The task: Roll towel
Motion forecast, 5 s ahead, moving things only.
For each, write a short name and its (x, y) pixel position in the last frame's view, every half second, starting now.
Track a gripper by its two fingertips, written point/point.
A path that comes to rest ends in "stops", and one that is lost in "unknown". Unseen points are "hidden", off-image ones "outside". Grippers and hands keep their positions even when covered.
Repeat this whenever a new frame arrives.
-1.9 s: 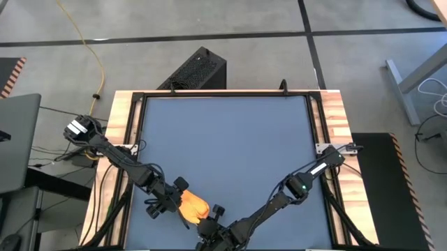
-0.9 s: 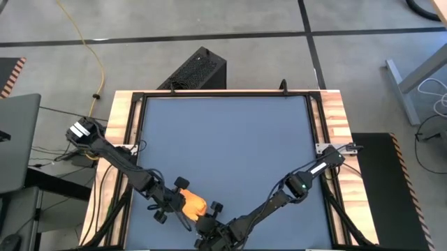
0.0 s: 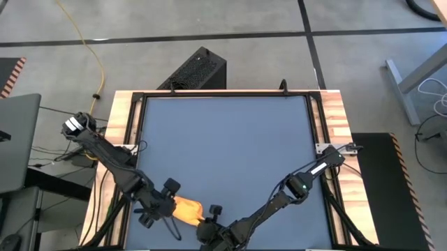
orange towel: (186, 211) (187, 211) (187, 207) (185, 199) (183, 191) (179, 198) (179, 202) (174, 210) (171, 213) (168, 216) (171, 213)
robot's left gripper: (175, 206)/(168, 215) (186, 217)/(179, 225) (190, 209)/(184, 217) (182, 209)/(182, 209) (186, 182)/(186, 182) (173, 197)/(173, 197) (173, 198)/(173, 199) (170, 204)/(170, 204) (162, 211)/(162, 211) (160, 216)/(160, 216) (161, 216)/(161, 216)
robot's right gripper: (198, 224)/(199, 222) (197, 223)/(198, 221) (196, 223)/(197, 221) (192, 222)/(193, 219) (185, 195)/(185, 194) (182, 210)/(183, 208) (179, 217)/(181, 210) (183, 201)/(187, 191) (172, 200)/(176, 191) (169, 212)/(171, 203) (177, 215)/(177, 214)

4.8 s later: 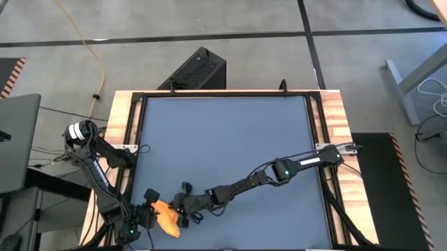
orange towel: (167, 218) (178, 206) (181, 206) (181, 205) (181, 205) (181, 203) (181, 202) (181, 200) stops
robot's left gripper: (159, 216)/(159, 216) (169, 209)/(169, 209) (172, 208)/(172, 208) (171, 208)/(171, 208) (171, 207)/(171, 208) (174, 204)/(173, 206) (170, 198)/(169, 204) (174, 190)/(171, 197) (175, 200)/(174, 201) (178, 197)/(178, 197) (174, 195)/(174, 195)
robot's right gripper: (171, 213)/(172, 209) (193, 195)/(193, 195) (199, 199)/(199, 196) (196, 203)/(197, 200) (182, 220)/(183, 217) (182, 220)/(183, 211) (183, 208)/(184, 203) (182, 206)/(182, 205) (182, 204)/(182, 203) (183, 205)/(183, 204) (183, 211)/(185, 202)

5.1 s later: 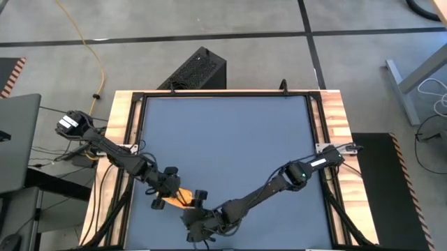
orange towel: (178, 197) (176, 196) (175, 196) (176, 196) (178, 196) (179, 195) (180, 189) (182, 163) (182, 160) stops
robot's left gripper: (174, 196)/(174, 196) (173, 197)/(173, 197) (173, 193)/(173, 193) (178, 189)/(176, 193) (183, 187)/(179, 196) (178, 191)/(176, 196) (182, 186)/(182, 187) (180, 156)/(180, 156) (181, 160)/(181, 160) (181, 157)/(183, 158) (181, 153)/(184, 154)
robot's right gripper: (180, 215)/(183, 203) (181, 206)/(182, 195) (187, 203)/(188, 197) (187, 204)/(188, 195) (187, 204)/(188, 194) (188, 202)/(190, 193) (207, 201)/(210, 192) (225, 205)/(227, 201) stops

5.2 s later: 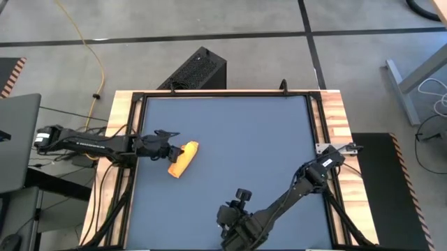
robot's left gripper: (182, 149)/(185, 151) (188, 147)/(190, 151) (200, 152)/(201, 157) (191, 144)/(194, 149) (198, 147)/(200, 153) (191, 162)/(192, 167) (198, 162)/(199, 168) (193, 143)/(193, 149) (178, 141)/(178, 147) (176, 145)/(175, 151) (177, 150)/(176, 154)
robot's right gripper: (225, 206)/(227, 202) (223, 200)/(224, 195) (223, 192)/(225, 187) (228, 186)/(229, 182) (226, 167)/(227, 163) (245, 141)/(246, 139) (244, 145)/(245, 144) (255, 144)/(256, 142) (264, 145)/(264, 143) (268, 151)/(268, 149) (270, 147)/(270, 146)

